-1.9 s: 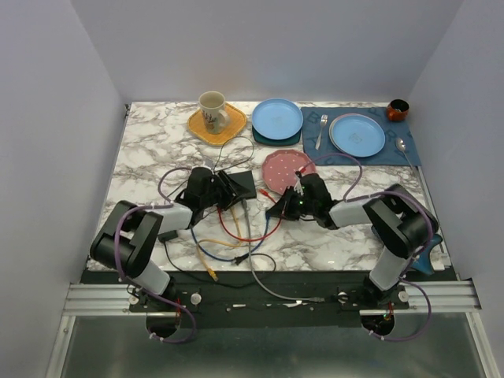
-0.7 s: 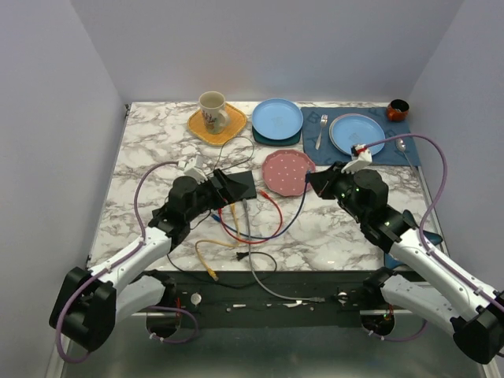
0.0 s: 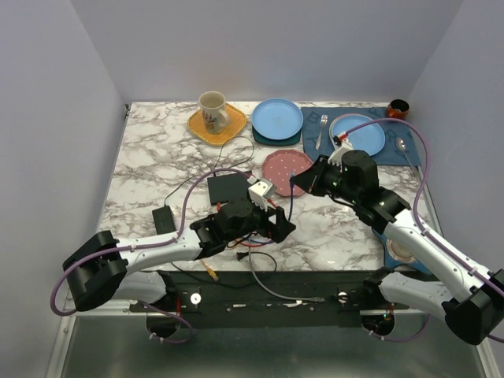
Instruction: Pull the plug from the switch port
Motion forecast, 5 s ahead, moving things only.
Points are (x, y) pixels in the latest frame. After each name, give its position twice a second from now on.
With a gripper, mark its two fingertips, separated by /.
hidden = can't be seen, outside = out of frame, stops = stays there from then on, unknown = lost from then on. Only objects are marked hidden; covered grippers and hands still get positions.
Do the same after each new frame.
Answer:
blue network cable: (268, 220) (265, 212) (264, 191) (256, 155) (206, 149) (158, 158) (161, 148) stops
robot's left gripper: (275, 212)/(294, 224) (288, 215)/(288, 215) (281, 178)/(281, 178) (277, 152)/(277, 152) (194, 106)/(194, 106) (143, 114)/(153, 102) (157, 131)/(174, 111) (223, 171)/(226, 169) (226, 179)/(227, 178) (227, 182)/(229, 181) (228, 184)/(229, 183)
robot's right gripper: (293, 179)/(293, 179) (293, 179)/(300, 181) (303, 179)/(317, 183) (305, 186)/(319, 190) (308, 191)/(322, 194) (305, 199)/(319, 203) (293, 197)/(307, 200) (268, 197)/(275, 200) (250, 196)/(258, 199) (245, 197)/(252, 201) (240, 202)/(246, 205)

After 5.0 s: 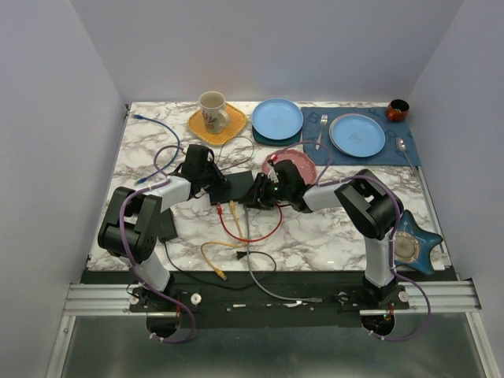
robot's left gripper: (228, 184)/(229, 183) (227, 184)/(229, 183) (227, 184)/(229, 183) (228, 174)/(229, 172) (229, 180)/(231, 179) (230, 181)/(231, 180) (231, 182)/(232, 181) (231, 182)/(233, 181) (232, 183)/(233, 182) (233, 184)/(234, 182) (240, 196)/(242, 195)

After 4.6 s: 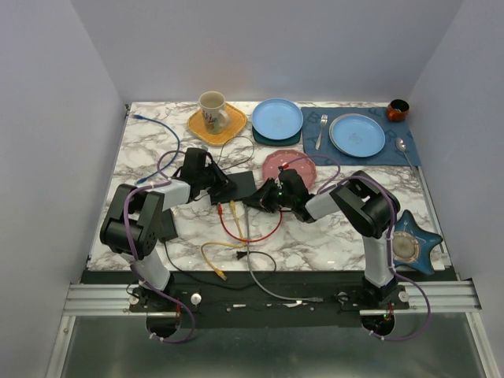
grey network cable: (269, 265) (269, 265) (272, 268) (283, 274) (289, 260) (284, 250) (277, 237) (240, 180) (190, 135) (159, 132) (159, 133)
red network cable: (253, 219) (253, 219) (253, 220) (259, 222) (263, 223) (262, 231) (261, 234) (263, 231) stops
robot's left gripper: (234, 186)/(235, 184) (241, 197)/(242, 195) (243, 192)/(244, 192) (240, 193)/(241, 191) (235, 190)/(250, 182) (255, 198)/(268, 197) (267, 195)/(267, 195) (229, 136)/(229, 136) (154, 77)/(154, 77) (103, 102)/(103, 102) (117, 131)/(123, 107)
robot's right gripper: (245, 203)/(246, 204) (245, 203)/(246, 204) (247, 207)/(248, 207) (254, 216)/(255, 216) (265, 188)/(266, 188) (258, 185)/(258, 186) (259, 179)/(268, 183) (295, 172)/(308, 175) (300, 190)/(314, 193) (298, 196)/(312, 198) (296, 199)/(309, 201)

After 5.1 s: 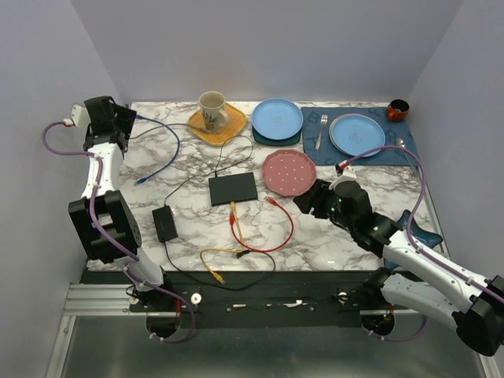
grey network cable: (161, 132) (164, 138) (167, 146) (166, 155) stops
robot's left gripper: (123, 138)/(131, 114) (127, 165)/(136, 141) (202, 159)/(212, 146) (211, 182)/(221, 174) (203, 183)/(214, 174) (214, 189)/(223, 181) (210, 192)/(220, 184) (226, 194)/(237, 187) stops
robot's right gripper: (295, 198)/(308, 201) (289, 201)/(301, 204) (282, 205)/(293, 207) (264, 205)/(267, 205) (256, 203)/(259, 204) (256, 210)/(259, 211) (251, 212)/(260, 214) (241, 213)/(250, 216) (237, 209)/(244, 213) (240, 209)/(244, 213) (243, 207)/(246, 211)

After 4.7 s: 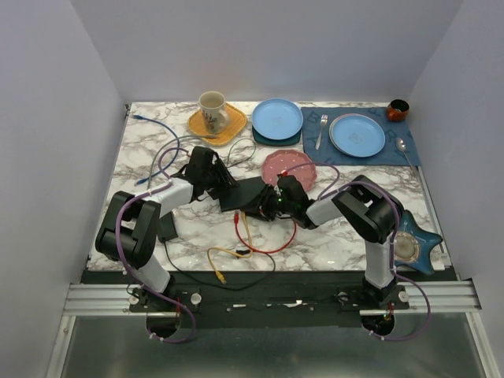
yellow network cable: (230, 249) (230, 249) (231, 248) (231, 249) (231, 251) (233, 249) (239, 241) (255, 239) (257, 239) (257, 239) (259, 226)
red network cable: (267, 229) (267, 228) (268, 227) (268, 227) (268, 227) (269, 223) (270, 214) (277, 221) (278, 222) (278, 223) (274, 217)
robot's left gripper: (228, 192)/(238, 185) (228, 191)/(238, 185) (228, 191)/(238, 185) (229, 197)/(238, 191) (233, 214)/(242, 207) (232, 211)/(241, 204) (228, 186)/(246, 179) (245, 215)/(263, 220) (248, 239)/(269, 248) (254, 230)/(276, 242) (274, 239)/(274, 239)
robot's right gripper: (243, 208)/(246, 212) (242, 206)/(245, 210) (242, 207)/(244, 209) (243, 208)/(244, 209) (243, 209)/(245, 210) (253, 220)/(254, 220) (264, 186)/(265, 186) (273, 188)/(274, 188) stops

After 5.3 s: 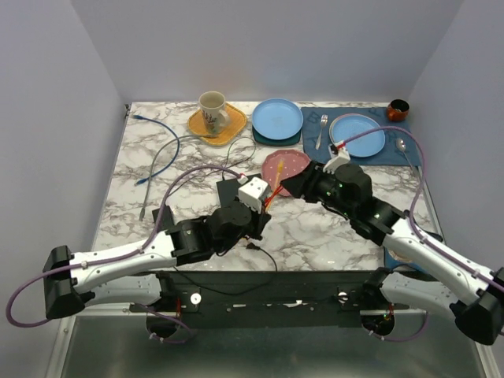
yellow network cable: (261, 206) (162, 143) (131, 134) (140, 151) stops
red network cable: (266, 206) (152, 142) (118, 127) (130, 138) stops
black network switch: (242, 191) (242, 191) (242, 191) (242, 191) (242, 191) (242, 192) (240, 198) (234, 208) (227, 210) stops
thin black power cord: (220, 168) (220, 168) (220, 168) (220, 168) (220, 168) (220, 168) (225, 171) (232, 179) (235, 187) stops
robot's left gripper: (268, 214)/(268, 214) (165, 136)/(165, 136) (136, 133)/(155, 118) (193, 169)/(213, 158) (209, 191)/(209, 191) (213, 212)/(213, 212) (226, 211)/(226, 211) (219, 213)/(219, 213) (213, 186)/(213, 186) (217, 219)/(217, 219) (221, 219)/(221, 219)
robot's right gripper: (283, 181)/(292, 183) (292, 197)/(301, 200) (291, 201)/(300, 203) (274, 193)/(280, 193) (252, 176)/(252, 176) (246, 172)/(246, 172) (250, 189)/(250, 189) (251, 217)/(251, 217) (238, 219)/(238, 219) (260, 195)/(261, 195) (262, 201)/(262, 201)

